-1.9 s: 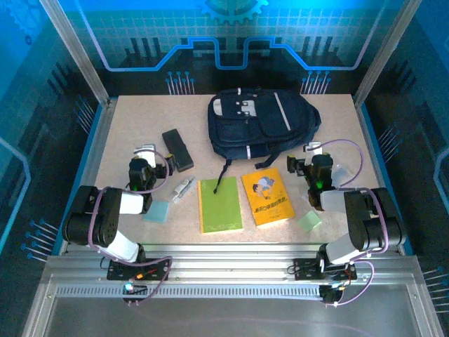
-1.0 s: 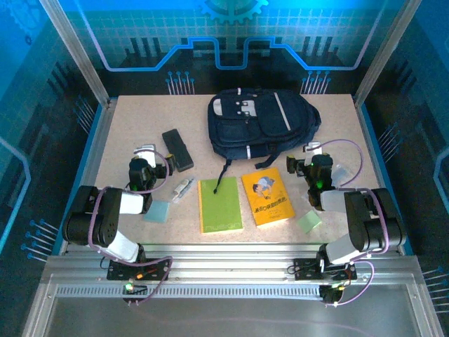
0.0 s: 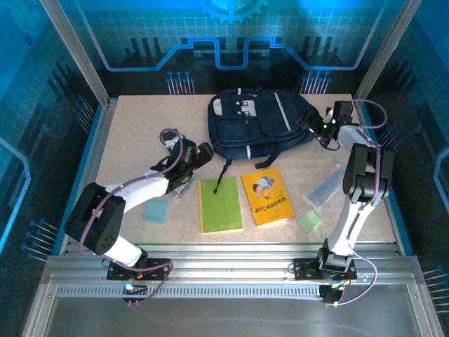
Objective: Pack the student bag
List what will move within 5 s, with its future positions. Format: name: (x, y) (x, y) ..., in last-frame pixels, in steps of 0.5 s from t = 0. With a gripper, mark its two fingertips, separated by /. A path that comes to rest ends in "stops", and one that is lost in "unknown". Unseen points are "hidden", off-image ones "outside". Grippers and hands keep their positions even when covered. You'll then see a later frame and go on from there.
navy backpack: (261, 124) (252, 123) (248, 127) (248, 130) (249, 131) (249, 133) (248, 136) (249, 135) (249, 135) (253, 129) (256, 123)
robot's left gripper: (188, 161)/(206, 149) (204, 165)/(220, 151) (198, 145)/(212, 130) (189, 129)/(202, 114) (214, 162)/(228, 147) (215, 140)/(228, 124) (192, 124)/(204, 109) (192, 135)/(208, 121) (232, 163)/(251, 157) (261, 174)/(279, 173) (252, 150)/(271, 153)
robot's right gripper: (301, 123)/(314, 136) (294, 136)/(294, 136) (265, 158)/(265, 158) (258, 145)/(271, 150) (284, 130)/(300, 138) (285, 144)/(287, 145) (247, 162)/(259, 168) (284, 154)/(296, 164) (285, 154)/(285, 154) (285, 145)/(285, 145) (277, 144)/(277, 144)

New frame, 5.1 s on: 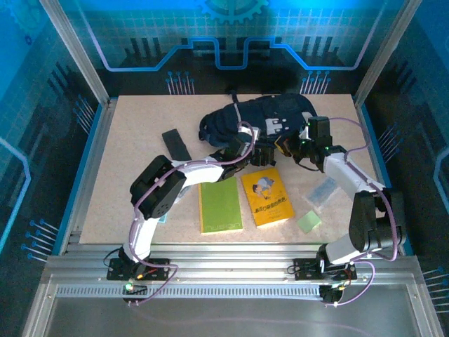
navy backpack: (257, 121) (258, 121) (260, 122) (259, 124) (261, 125) (265, 125) (266, 127) (261, 129) (245, 131) stops
robot's left gripper: (251, 147)/(269, 150) (263, 146)/(263, 146) (241, 157)/(242, 157) (229, 161)/(230, 161) (251, 161)/(251, 161) (264, 163)/(264, 163) (246, 169)/(246, 169) (225, 162)/(226, 162) (261, 171)/(262, 171) (268, 168)/(269, 168) (260, 175)/(261, 175)
robot's right gripper: (276, 143)/(276, 143) (273, 142)/(273, 142) (283, 145)/(283, 145) (288, 141)/(288, 141) (288, 128)/(301, 145) (273, 149)/(280, 168) (271, 159)/(271, 159) (274, 151)/(274, 151) (282, 128)/(294, 140) (277, 139)/(288, 156) (272, 155)/(272, 155)

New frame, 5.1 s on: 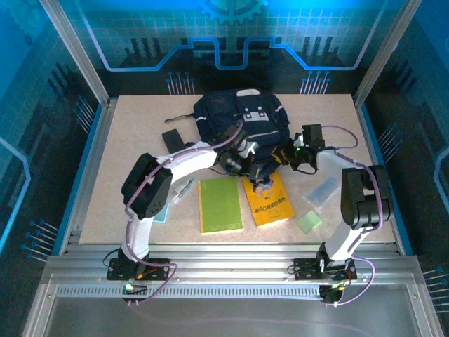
navy backpack: (243, 131) (247, 129) (251, 128) (255, 126) (253, 126) (252, 126) (248, 126) (245, 130) stops
robot's left gripper: (254, 175)/(255, 175) (220, 164)/(221, 163) (236, 165)/(237, 165) (262, 160)/(263, 159) (244, 164)/(245, 164) (222, 149)/(223, 149) (197, 149)/(216, 144) (224, 168)/(241, 165) (240, 192)/(253, 191) (242, 193)/(253, 192) (242, 193)/(249, 193)
robot's right gripper: (274, 155)/(274, 155) (283, 149)/(283, 149) (287, 128)/(301, 143) (280, 150)/(292, 167) (284, 157)/(284, 159) (277, 152)/(279, 156) (270, 157)/(284, 166) (276, 188)/(292, 194) (274, 195)/(288, 200) (274, 197)/(288, 201) (269, 194)/(278, 198)

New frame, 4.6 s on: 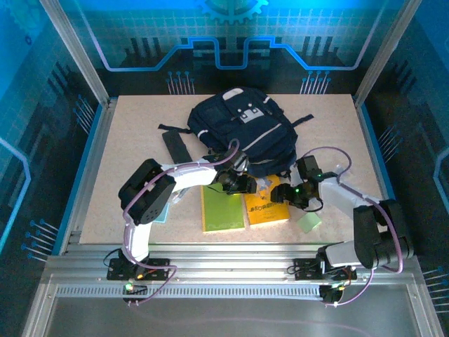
yellow book: (265, 198) (263, 197) (261, 197) (257, 193) (252, 191) (249, 187) (232, 168) (215, 138) (214, 122) (222, 124) (259, 126)
robot's left gripper: (242, 193)/(253, 192) (242, 193)/(249, 193) (241, 192)/(250, 192) (223, 175)/(240, 170) (229, 190)/(243, 180) (238, 189)/(241, 186) (220, 176)/(222, 174) (206, 125)/(208, 124) (206, 121)/(207, 119) (209, 125)/(209, 123) (225, 124)/(235, 117)
robot's right gripper: (273, 199)/(286, 203) (267, 190)/(275, 194) (270, 195)/(271, 196) (265, 185)/(266, 185) (261, 189)/(261, 189) (261, 190)/(261, 190) (255, 169)/(267, 181) (239, 147)/(253, 160) (225, 134)/(231, 152) (225, 137)/(225, 137) (264, 133)/(265, 135)

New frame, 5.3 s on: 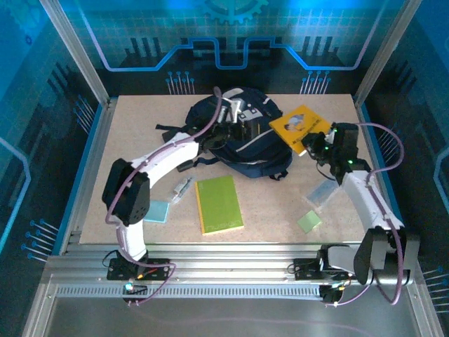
navy backpack: (241, 131) (241, 131) (241, 130) (241, 130) (241, 130) (241, 128) (236, 126) (232, 126) (233, 126) stops
yellow book: (300, 128) (324, 149) (321, 150) (321, 148) (323, 146) (281, 145) (252, 128) (246, 125) (242, 123) (238, 121) (235, 120)
robot's left gripper: (243, 128)/(257, 129) (252, 154)/(263, 161) (251, 161)/(257, 167) (254, 158)/(254, 158) (248, 129)/(249, 129) (251, 115)/(251, 115) (249, 110)/(249, 110) (244, 107)/(245, 107) (245, 112)/(245, 112) (247, 112)/(248, 112) (249, 108)/(250, 108)
robot's right gripper: (303, 139)/(304, 141) (326, 160)/(327, 162) (324, 159)/(325, 161) (324, 158)/(325, 160) (325, 157)/(326, 159) (287, 155)/(288, 156) (256, 137)/(257, 138) (252, 136)/(253, 137) (264, 143)/(265, 145) (253, 134)/(253, 136) (240, 126)/(243, 135)

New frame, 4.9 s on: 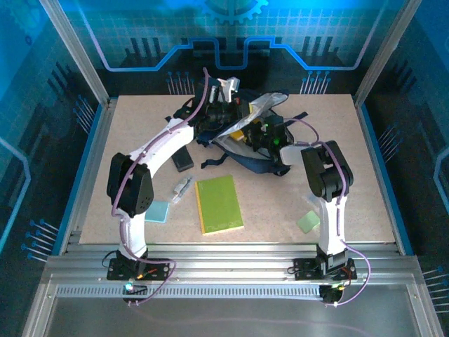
green notebook: (219, 205) (219, 205) (219, 205) (219, 205) (216, 205) (213, 205) (213, 203) (217, 195) (224, 184) (231, 179) (238, 175)
robot's left gripper: (250, 108)/(250, 108) (250, 112)/(250, 112) (229, 137)/(243, 132) (201, 174)/(212, 171) (192, 205)/(204, 203) (192, 213)/(199, 211) (192, 213)/(199, 211) (190, 209)/(205, 205) (190, 185)/(205, 175) (211, 180)/(221, 169) (222, 175)/(224, 173)
robot's right gripper: (239, 128)/(240, 132) (267, 125)/(273, 136) (262, 155)/(276, 160) (237, 196)/(250, 196) (227, 203)/(238, 202) (220, 202)/(230, 201) (216, 200)/(224, 200) (222, 198)/(222, 198) (225, 177)/(225, 177) (239, 171)/(239, 171) (247, 176)/(247, 176)

